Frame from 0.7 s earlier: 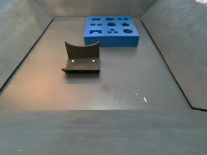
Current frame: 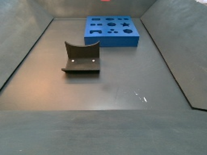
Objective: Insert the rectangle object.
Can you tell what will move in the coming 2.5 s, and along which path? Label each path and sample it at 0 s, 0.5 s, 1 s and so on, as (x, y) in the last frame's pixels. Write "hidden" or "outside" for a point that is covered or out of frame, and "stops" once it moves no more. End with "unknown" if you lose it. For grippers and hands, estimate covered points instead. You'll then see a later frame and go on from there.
red rectangular peg: (105, 0) (101, 2) (96, 7) (95, 9) (96, 10) (97, 10)

